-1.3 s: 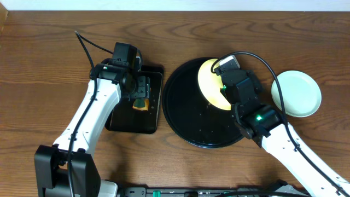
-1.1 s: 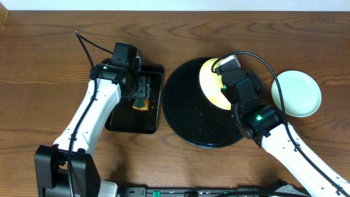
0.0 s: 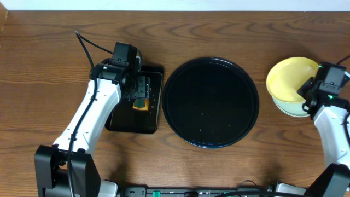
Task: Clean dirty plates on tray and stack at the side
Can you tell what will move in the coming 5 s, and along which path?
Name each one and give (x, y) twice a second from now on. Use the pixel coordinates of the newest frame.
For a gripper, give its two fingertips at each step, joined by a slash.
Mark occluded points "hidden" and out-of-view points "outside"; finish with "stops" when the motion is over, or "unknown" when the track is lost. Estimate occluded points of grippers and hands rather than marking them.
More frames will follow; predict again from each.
yellow plate: (293, 79) (294, 84) (296, 88) (297, 93) stops
robot's left gripper: (128, 90)/(147, 92) (127, 89)/(147, 91) (107, 114)/(130, 110) (106, 114)/(130, 112) (98, 117)/(125, 117) (98, 117)/(125, 117) (98, 117)/(125, 117) (98, 117)/(125, 117) (98, 117)/(125, 117) (98, 117)/(125, 117) (101, 122)/(127, 123)
robot's right gripper: (317, 90)/(319, 92) (273, 79)/(290, 86) (246, 110)/(271, 115) (258, 114)/(287, 117) (263, 121)/(294, 123) (261, 133)/(291, 135) (261, 120)/(294, 117) (253, 111)/(285, 107) (250, 114)/(280, 110) stops

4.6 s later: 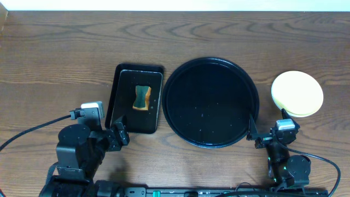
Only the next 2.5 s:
robot's left gripper: (98, 117)/(125, 117) (103, 121)/(128, 121) (94, 106)/(120, 106) (99, 112)/(124, 112) stops

